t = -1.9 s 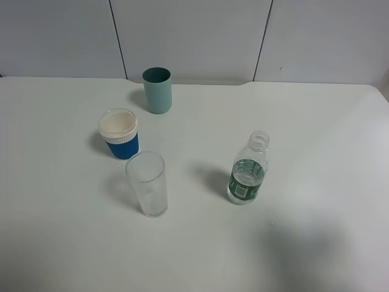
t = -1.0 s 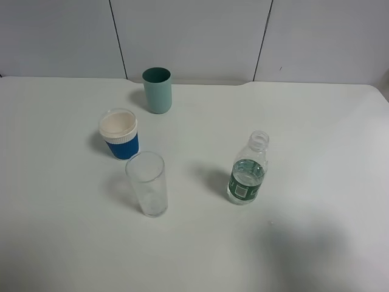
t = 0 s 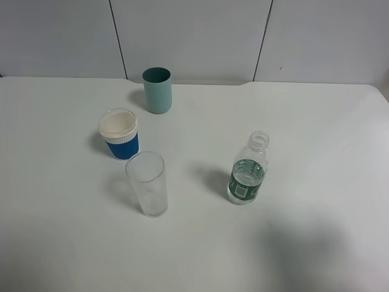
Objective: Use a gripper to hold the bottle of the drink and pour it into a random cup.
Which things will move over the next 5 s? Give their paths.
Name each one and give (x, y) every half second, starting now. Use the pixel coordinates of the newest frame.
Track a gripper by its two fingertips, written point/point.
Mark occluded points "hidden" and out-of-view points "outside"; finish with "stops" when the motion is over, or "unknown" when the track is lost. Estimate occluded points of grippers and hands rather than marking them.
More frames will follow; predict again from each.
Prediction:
clear plastic bottle with green label: (248, 170) (248, 170) (248, 170) (248, 170) (248, 170) (248, 170) (248, 170) (248, 170) (248, 170) (247, 168) (241, 164)
black robot gripper: outside outside outside outside (371, 195)/(374, 192) (348, 206)/(351, 203) (321, 214)/(325, 211) (290, 216)/(294, 212) (280, 209)/(284, 206) (262, 193)/(267, 191) (248, 190)/(259, 178)

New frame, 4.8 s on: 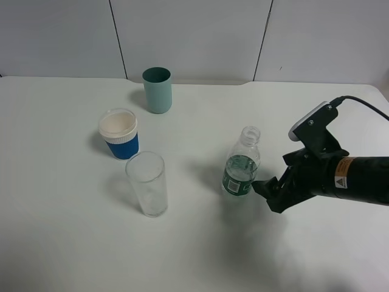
clear plastic bottle with green label: (241, 164) (241, 164) (241, 164) (241, 164) (241, 164) (242, 163) (243, 161) (243, 161) (245, 160) (248, 155) (259, 133)
black robot gripper: (252, 184)/(257, 181) (243, 199)/(263, 173) (238, 200)/(265, 166) (232, 190)/(258, 158) (228, 184)/(252, 153) (226, 182)/(251, 152) (227, 180)/(250, 150) (228, 178)/(249, 151) (231, 174)/(248, 153) (234, 170)/(251, 149) (241, 149)/(261, 129)

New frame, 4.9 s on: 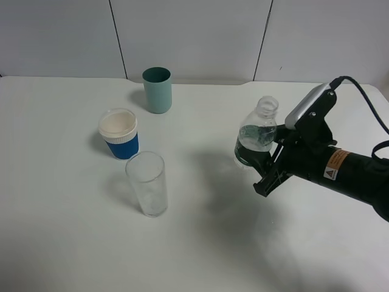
clear plastic bottle with green label: (257, 134) (269, 126) (282, 117) (286, 92) (287, 52) (254, 40) (224, 65) (195, 90) (177, 91) (174, 92) (173, 94)
black robot gripper: (239, 150)/(259, 130) (251, 141)/(270, 125) (263, 132)/(281, 120) (266, 108)/(284, 98) (267, 67)/(286, 55) (237, 57)/(257, 44) (212, 82)/(232, 64) (187, 107)/(206, 85) (172, 111)/(189, 85) (171, 111)/(184, 82) (174, 112)/(178, 80)

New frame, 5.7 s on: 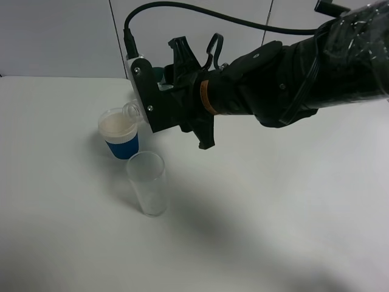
clear plastic bottle with green label: (171, 98) (169, 100) (167, 103) (165, 104) (164, 105) (162, 107) (160, 108) (161, 108) (157, 111) (159, 109) (160, 108)
black robot gripper: (181, 112)/(170, 79) (183, 111)/(164, 80) (185, 108)/(159, 83) (185, 106)/(157, 85) (185, 105)/(155, 87) (182, 106)/(152, 89) stops

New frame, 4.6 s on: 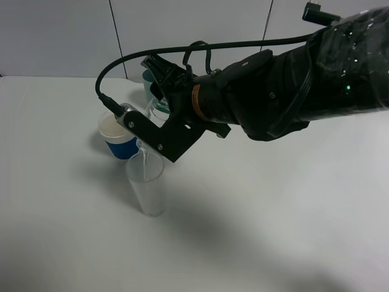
black robot gripper: (181, 107)/(151, 91) (181, 105)/(150, 91) (181, 105)/(150, 92) (181, 104)/(150, 92) (181, 104)/(150, 92) (178, 101)/(147, 89) (174, 99)/(142, 87) stops

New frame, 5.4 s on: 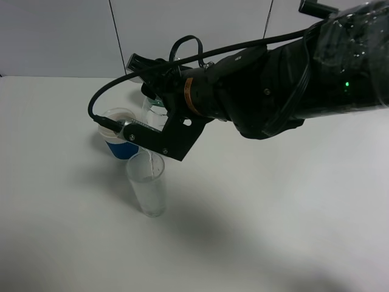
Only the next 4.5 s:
clear plastic bottle with green label: (156, 103) (155, 104) (154, 105) (154, 106) (154, 106) (153, 106) (153, 103) (155, 97) (157, 90) (158, 86)
black robot gripper: (174, 96)/(142, 90) (173, 96)/(140, 91) (172, 97)/(138, 92) (171, 97)/(136, 95) (170, 96)/(136, 96) (169, 95)/(135, 96) (169, 96)/(138, 92) (169, 99)/(146, 82) (168, 102)/(155, 72) (168, 103)/(160, 66)

